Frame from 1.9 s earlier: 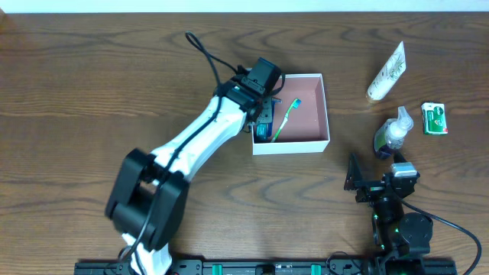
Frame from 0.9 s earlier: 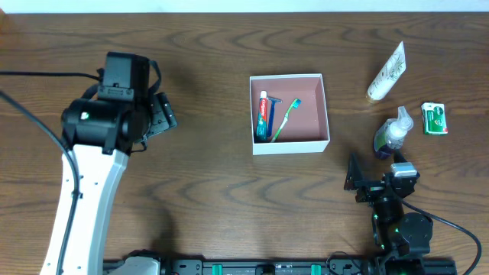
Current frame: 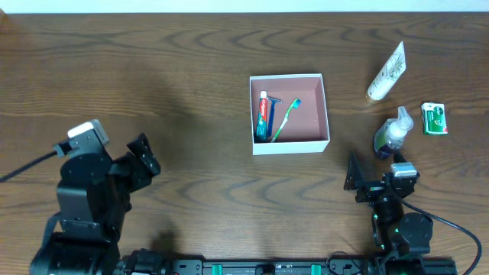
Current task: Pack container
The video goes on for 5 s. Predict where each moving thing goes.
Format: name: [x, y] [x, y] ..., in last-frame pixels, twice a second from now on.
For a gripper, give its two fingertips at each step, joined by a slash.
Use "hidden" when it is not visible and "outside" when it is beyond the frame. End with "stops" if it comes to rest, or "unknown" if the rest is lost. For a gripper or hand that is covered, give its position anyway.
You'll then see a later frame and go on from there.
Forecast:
robot's left gripper: [106, 150]/[144, 135] [114, 152]/[155, 135] stops
robot's right gripper: [352, 155]/[393, 152] [357, 150]/[397, 141] [388, 139]/[444, 133] [391, 123]/[445, 118] [382, 127]/[428, 120] [384, 121]/[427, 116] [377, 125]/[415, 121] [383, 124]/[417, 121] [390, 122]/[410, 120] [388, 124]/[409, 122] [393, 124]/[404, 123]

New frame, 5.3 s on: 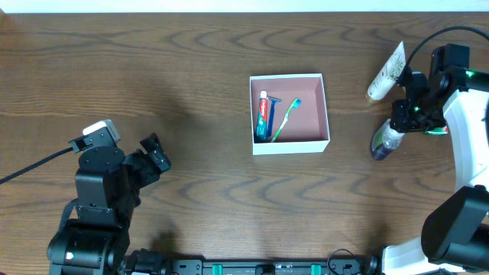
clear pump bottle with blue liquid: [390, 135] [369, 118] [348, 101] [329, 90] [318, 87] [315, 89] stops
robot's right gripper: [393, 125]/[403, 125] [394, 113]/[404, 113] [351, 91]/[361, 89] [329, 72]/[340, 69] [309, 74]/[321, 72] [308, 71]/[321, 68] [306, 70]/[318, 67] [308, 69]/[321, 65] [304, 68]/[319, 64] [304, 67]/[319, 64] [331, 39]/[355, 34]

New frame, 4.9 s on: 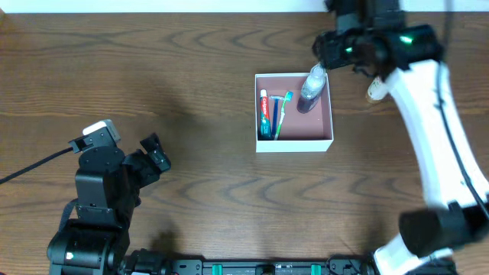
robot's right gripper: [318, 44]/[338, 40] [383, 50]/[414, 50] [425, 73]/[463, 82] [448, 90]/outside [423, 104]/[463, 108] [418, 117]/[456, 117] [417, 114]/[453, 113] [416, 117]/[451, 117] stops

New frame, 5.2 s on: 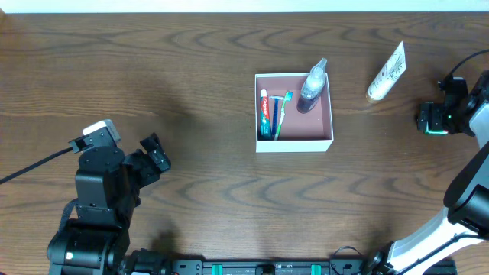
green soap packet: [434, 118] [434, 118] [434, 118] [434, 118] [434, 118] [434, 118] [434, 118] [440, 107] [458, 78] [443, 69] [378, 86]
robot's right gripper: [417, 117]/[452, 119] [419, 120]/[454, 122] [417, 119]/[451, 121] [415, 121]/[448, 123] [413, 123]/[446, 125] [415, 122]/[447, 123] [422, 120]/[441, 121] [424, 120]/[440, 121] [445, 84]/[462, 88] [439, 61]/[456, 64] [365, 88]/[382, 87]

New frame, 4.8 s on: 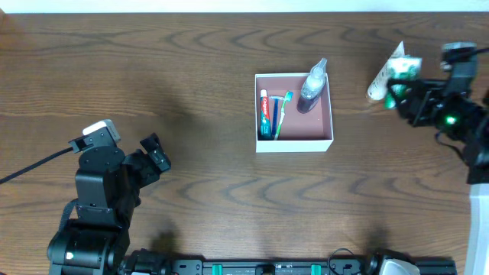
green soap packet: [403, 81] [340, 94] [316, 105] [303, 112] [300, 108] [298, 108] [297, 111] [298, 116] [297, 117] [296, 121] [295, 123]
robot's right gripper: [390, 82]/[406, 82] [330, 95]/[347, 93] [303, 107]/[319, 107] [293, 113]/[309, 113] [291, 109]/[308, 109] [290, 109]/[306, 110] [288, 111]/[304, 111] [290, 116]/[305, 117] [290, 116]/[305, 117] [289, 124]/[304, 124] [288, 122]/[304, 123]

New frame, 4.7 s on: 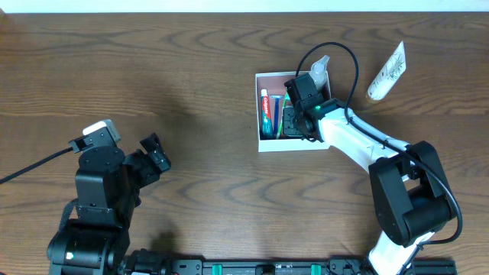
white lotion tube: [388, 73] [388, 73] [388, 73] [388, 73] [388, 73] [388, 73] [388, 73] [388, 73] [388, 73] [405, 68] [417, 72]
robot's right gripper: [289, 123]/[303, 123] [287, 122]/[304, 123] [287, 122]/[306, 122] [287, 105]/[308, 106] [355, 77]/[381, 83] [404, 67]/[429, 76] [399, 65]/[422, 72] [392, 63]/[412, 68] [394, 65]/[400, 67] [399, 68]/[399, 68] [429, 65]/[429, 65]

